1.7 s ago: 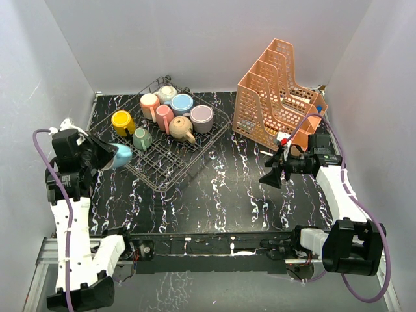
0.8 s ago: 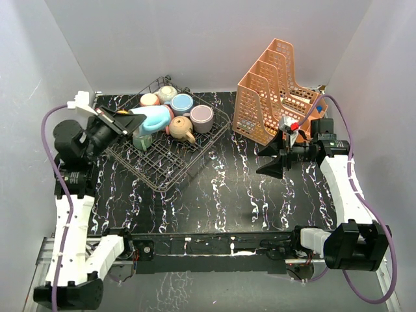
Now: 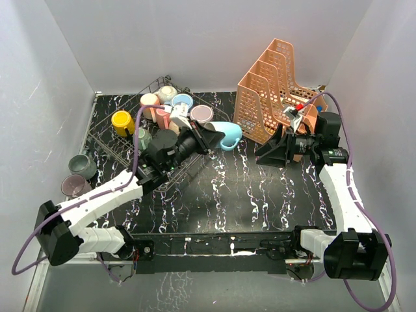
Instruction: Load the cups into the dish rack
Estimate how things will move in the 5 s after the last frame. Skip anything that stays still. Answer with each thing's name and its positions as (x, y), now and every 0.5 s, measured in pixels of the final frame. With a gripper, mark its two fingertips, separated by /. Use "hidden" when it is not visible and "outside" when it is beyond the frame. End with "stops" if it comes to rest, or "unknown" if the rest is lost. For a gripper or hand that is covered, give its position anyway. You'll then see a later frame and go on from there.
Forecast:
tall light blue mug: (224, 135) (239, 128) (247, 129) (254, 133) (254, 134) (252, 134) (253, 134) (254, 133) (253, 136) (252, 135) (214, 126)
robot's left gripper: (222, 132)/(223, 132) (241, 129)/(242, 129) (249, 133)/(249, 133) (255, 138)/(256, 139) (254, 140)/(255, 141) (252, 140)/(253, 140) (252, 139)/(253, 140) (253, 139)/(254, 140) (246, 146)/(253, 150) (219, 146)/(230, 152) (174, 141)/(188, 142)
robot's right gripper: (256, 160)/(254, 152) (254, 151)/(252, 160) (256, 142)/(252, 152) (253, 143)/(250, 150) (253, 143)/(250, 151) (252, 144)/(250, 151) (252, 146)/(250, 150) (252, 147)/(251, 149) (251, 150)/(251, 151) (250, 147)/(249, 148) (216, 139)/(216, 140)

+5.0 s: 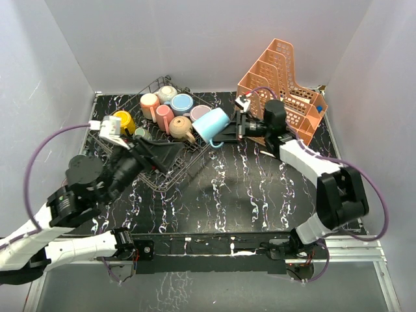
tall light blue mug: (211, 125) (179, 131) (161, 136) (158, 140) (158, 142) stops
robot's left gripper: (170, 141)/(184, 143) (162, 144)/(176, 146) (158, 145)/(172, 148) (157, 148)/(171, 151) (159, 148)/(172, 151) (162, 151)/(175, 154) (166, 153)/(179, 156) (168, 154)/(181, 157) (169, 155)/(182, 158) (172, 156)/(186, 159) (175, 157)/(191, 160)
robot's right gripper: (212, 139)/(213, 140) (178, 144)/(179, 144) (167, 148)/(168, 147) (164, 150)/(166, 149) (166, 154)/(168, 152) (161, 154)/(168, 148) (156, 142)/(160, 136) (164, 164)/(164, 163) (171, 151)/(172, 150) (171, 149)/(171, 147) (209, 130)/(211, 122)

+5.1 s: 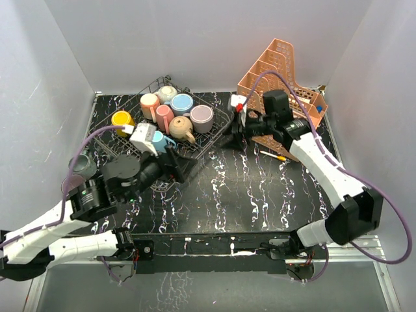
mauve mug with black handle: (77, 188) (77, 188) (77, 188) (77, 188) (77, 188) (77, 188) (78, 188) (81, 188) (88, 188) (95, 188) (104, 178)
robot's left gripper: (179, 156)/(198, 159) (173, 144)/(197, 147) (149, 142)/(171, 140) (124, 168)/(143, 159) (98, 171)/(120, 159) (75, 180)/(94, 163) (79, 183)/(90, 170) (85, 181)/(90, 175) (92, 182)/(94, 179) (99, 183)/(100, 182) (101, 169)/(102, 167)
robot's right gripper: (220, 146)/(222, 134) (246, 176)/(249, 163) (253, 171)/(258, 159) (253, 170)/(259, 159) (253, 170)/(259, 159) (253, 172)/(259, 161) (252, 173)/(258, 163) (252, 173)/(258, 163) (253, 174)/(258, 164) (253, 174)/(258, 165) (252, 178)/(256, 167)

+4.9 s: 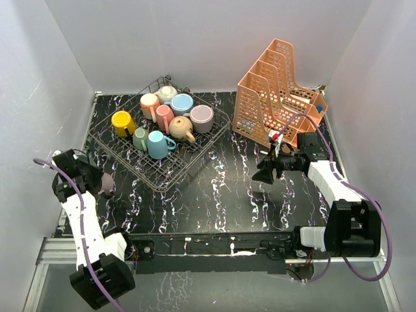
mauve mug with black handle: (101, 184) (127, 139) (178, 139) (234, 145) (249, 129) (255, 121) (253, 120) (249, 119) (243, 123) (237, 123) (209, 132)
robot's left gripper: (101, 174)/(101, 172) (121, 126)/(121, 125) (200, 138)/(200, 137) (236, 145)/(236, 145) (254, 127)/(254, 127) (256, 119)/(257, 119) (254, 118)/(254, 119) (247, 119)/(247, 119) (237, 125)/(237, 127) (203, 139)/(208, 141) (155, 169)/(172, 168)
robot's right gripper: (252, 177)/(257, 166) (251, 179)/(256, 166) (252, 179)/(255, 163) (253, 180)/(254, 160) (254, 166)/(253, 150) (250, 152)/(248, 141) (249, 143)/(246, 137) (245, 139)/(244, 137) (240, 143)/(240, 141) (236, 141)/(236, 140) (216, 149)/(217, 147)

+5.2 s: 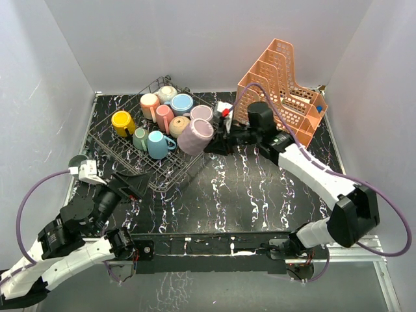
mauve mug with black handle: (196, 137) (173, 150) (167, 154) (169, 159) stops
robot's left gripper: (136, 175)/(152, 172) (129, 181)/(150, 177) (123, 182)/(143, 177) (123, 182)/(143, 177) (124, 183)/(143, 177) (127, 183)/(146, 177) (139, 176)/(163, 173) (152, 160)/(179, 162) (139, 145)/(165, 142) (115, 152)/(137, 142) (87, 158)/(103, 145)
robot's right gripper: (203, 149)/(204, 147) (178, 158)/(178, 155) (179, 159)/(179, 156) (182, 161)/(182, 159) (184, 159)/(184, 156) (181, 158)/(182, 147) (200, 151)/(200, 141) (238, 170)/(239, 160) (250, 176)/(253, 164) stops

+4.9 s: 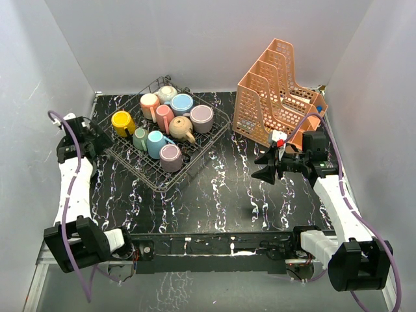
dark grey-green mug: (83, 167) (83, 167) (83, 167) (83, 167) (83, 167) (83, 168) (84, 170) (86, 169) (94, 161) (138, 138) (200, 152)
robot's left gripper: (90, 157)/(107, 143) (79, 166)/(96, 151) (77, 168)/(94, 155) (81, 165)/(94, 156) (85, 164)/(91, 159) (85, 163)/(90, 159) (89, 161)/(90, 160) (88, 165)/(88, 164) (92, 152)/(93, 151) (138, 127)/(139, 127) (211, 151)/(212, 151)
robot's right gripper: (251, 174)/(254, 162) (250, 174)/(253, 162) (250, 176)/(253, 164) (252, 175)/(255, 163) (253, 175)/(256, 163) (254, 176)/(257, 164) (254, 176)/(257, 164) (254, 176)/(257, 164) (253, 177)/(256, 165) (253, 177)/(256, 165) (257, 170)/(263, 160)

